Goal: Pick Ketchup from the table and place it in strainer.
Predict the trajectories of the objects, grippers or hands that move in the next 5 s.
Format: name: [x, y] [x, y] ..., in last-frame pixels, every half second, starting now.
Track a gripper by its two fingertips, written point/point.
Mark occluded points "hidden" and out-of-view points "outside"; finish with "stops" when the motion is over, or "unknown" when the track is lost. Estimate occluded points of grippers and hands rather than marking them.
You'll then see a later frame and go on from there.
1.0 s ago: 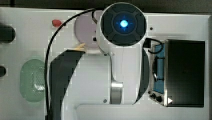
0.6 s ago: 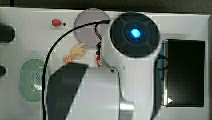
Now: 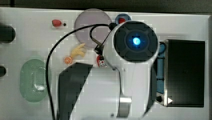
red ketchup bottle: [103, 66] hidden [103, 66] [103, 66] [103, 65] [103, 65] hidden hidden [57, 65] [38, 71] hidden
gripper: [122, 66]/[103, 54] [119, 60]/[102, 61] [116, 62]/[101, 65] [115, 60]/[101, 64] [111, 70]/[99, 73] [109, 70]/[100, 73] [112, 68]/[101, 71] [99, 65]/[86, 67] [59, 75]/[45, 76] [36, 80]/[23, 79] [42, 83]/[27, 80]

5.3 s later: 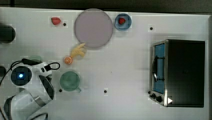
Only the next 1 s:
gripper: [46, 79]/[31, 75] [51, 65]/[31, 57] [85, 77]/[68, 59]

